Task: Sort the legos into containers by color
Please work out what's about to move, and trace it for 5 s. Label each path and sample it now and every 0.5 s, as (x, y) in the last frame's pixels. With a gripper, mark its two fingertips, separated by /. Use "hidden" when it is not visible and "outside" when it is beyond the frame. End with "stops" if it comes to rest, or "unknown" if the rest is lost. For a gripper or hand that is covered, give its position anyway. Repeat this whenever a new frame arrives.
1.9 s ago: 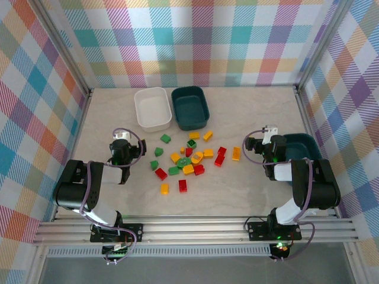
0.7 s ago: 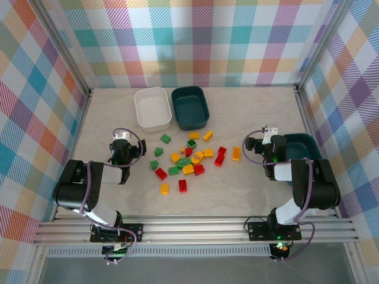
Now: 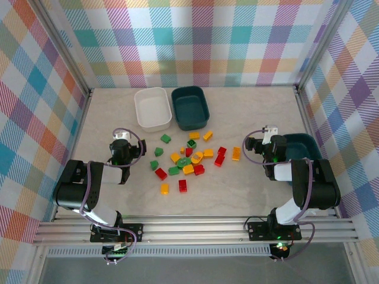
dark teal container: (301, 160) (301, 160) (301, 160) (298, 157) (279, 142) (260, 127) (245, 115) (244, 115) (241, 113) (234, 110) (230, 110)
robot's left gripper: (120, 143)/(140, 140) (119, 140)/(139, 138) (103, 126)/(121, 114) (115, 163)/(126, 145) (121, 162)/(132, 145) (125, 159)/(137, 144) (127, 141)/(140, 130) (136, 121)/(146, 116) (134, 121)/(142, 118) (140, 115)/(141, 115) (143, 115)/(144, 115)
robot's right gripper: (250, 136)/(270, 136) (250, 136)/(270, 136) (271, 98)/(293, 108) (275, 144)/(292, 157) (257, 125)/(271, 134) (224, 95)/(238, 101) (261, 113)/(275, 120) (256, 125)/(264, 128) (253, 125)/(255, 126) (246, 123)/(248, 124) (246, 117)/(247, 117)

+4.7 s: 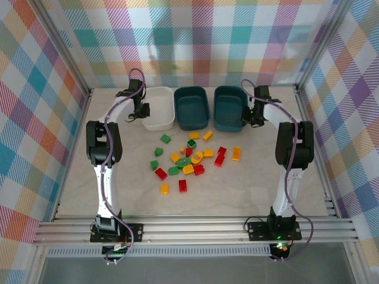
long yellow brick: (236, 154) (236, 154) (236, 154) (236, 154) (236, 154) (239, 153) hidden (225, 117) stops
robot's left gripper: (141, 115)/(142, 115) (143, 115)/(145, 115) (135, 117)/(149, 114) (132, 120)/(147, 107) (151, 128)/(164, 114) (153, 132)/(165, 118) (153, 136)/(168, 124) (141, 167)/(157, 156) (146, 172)/(161, 164) (152, 162)/(160, 159) (148, 166)/(160, 163)
robot's right gripper: (244, 120)/(246, 120) (245, 120)/(246, 120) (236, 118)/(245, 121) (243, 117)/(255, 122) (233, 156)/(246, 158) (236, 153)/(241, 153) (228, 117)/(233, 118) (223, 116)/(234, 117) (228, 137)/(238, 140) (222, 132)/(231, 135) (217, 131)/(226, 135)

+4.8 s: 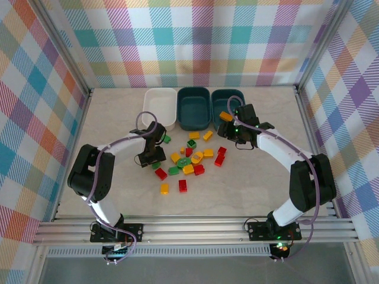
small green brick: (156, 165) hidden hidden (160, 112) (162, 111) stops
red brick: (219, 160) (219, 160) (219, 160) (219, 160) (219, 160) (219, 160) hidden hidden (201, 115) stops
robot's left gripper: (149, 163)/(160, 160) (151, 166)/(157, 165) (150, 138)/(157, 136) (157, 113)/(163, 110) (150, 113)/(165, 103) (148, 160)/(164, 150) (147, 151)/(163, 141) (144, 157)/(159, 145) (142, 160)/(157, 147) (145, 156)/(158, 144) (152, 165)/(165, 152)
robot's right gripper: (220, 132)/(229, 135) (213, 131)/(223, 134) (213, 130)/(223, 133) (221, 137)/(231, 139) (216, 148)/(228, 150) (213, 161)/(225, 163) (214, 150)/(220, 151) (190, 111)/(195, 111) (192, 108)/(203, 108) (207, 137)/(217, 136) (197, 173)/(210, 169)

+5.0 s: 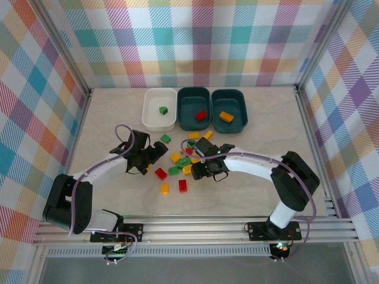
small green brick: hidden (159, 152) (159, 152) (159, 152) hidden hidden (159, 152) (158, 152) (158, 141) (158, 128) (158, 115)
robot's left gripper: (152, 165)/(165, 152) (149, 163)/(163, 150) (148, 164)/(163, 150) (148, 161)/(163, 149) (150, 164)/(166, 154) (148, 168)/(165, 159) (153, 151)/(168, 148) (154, 152)/(164, 150) (157, 154)/(164, 153) (161, 113)/(167, 111) (152, 114)/(161, 110)
robot's right gripper: (197, 173)/(209, 170) (194, 173)/(206, 168) (196, 172)/(205, 168) (198, 169)/(206, 165) (191, 123)/(199, 122) (188, 106)/(199, 104) (201, 122)/(213, 121) (214, 141)/(225, 141) (213, 140)/(224, 140) (215, 145)/(228, 145) (213, 147)/(227, 149)

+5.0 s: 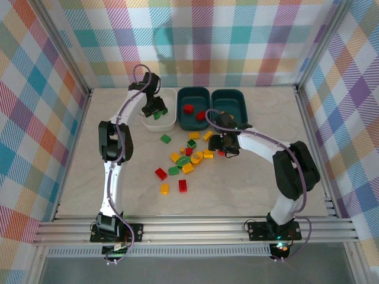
small red brick: (222, 151) (221, 151) (218, 147) (208, 123) (195, 121) (189, 122) stops
robot's left gripper: (152, 114)/(161, 110) (149, 112)/(165, 104) (141, 165)/(157, 154) (142, 164)/(158, 153) (143, 170)/(159, 158) (145, 170)/(160, 158) (152, 166)/(166, 154) (151, 164)/(167, 152) (151, 164)/(166, 152) (162, 156)/(178, 146) (162, 157)/(179, 148)
robot's right gripper: (213, 147)/(227, 149) (214, 147)/(227, 149) (217, 146)/(223, 147) (210, 122)/(215, 123) (191, 108)/(201, 108) (200, 126)/(209, 124) (206, 157)/(217, 153) (205, 153)/(215, 148) (206, 149)/(211, 146) (229, 104)/(235, 104) (227, 111)/(239, 113)

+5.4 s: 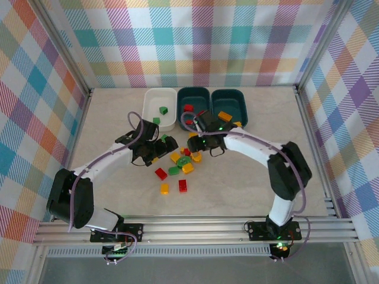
rounded yellow brick: (196, 155) (199, 157) (201, 160) (208, 162) (215, 163) (213, 162) (214, 154) (224, 134) (231, 119) (233, 119) (235, 119)
rounded green brick: (184, 162) (187, 162) (190, 162) (194, 163) (197, 164) (195, 164) stops
yellow brick: (188, 168) (189, 170) (191, 172) stops
robot's left gripper: (157, 158)/(174, 148) (156, 159)/(172, 148) (156, 159)/(172, 148) (156, 160)/(172, 148) (157, 160)/(173, 149) (157, 161)/(173, 150) (157, 163)/(174, 152) (159, 161)/(176, 152) (159, 158)/(177, 150) (156, 162)/(171, 153) (155, 178)/(166, 167)
robot's right gripper: (193, 146)/(205, 143) (190, 155)/(201, 151) (194, 154)/(205, 150) (205, 157)/(217, 154) (209, 159)/(223, 158) (203, 159)/(214, 159) (211, 151)/(218, 150) (227, 103)/(235, 104) (227, 108)/(240, 110) (211, 149)/(225, 148) (218, 148)/(231, 147)

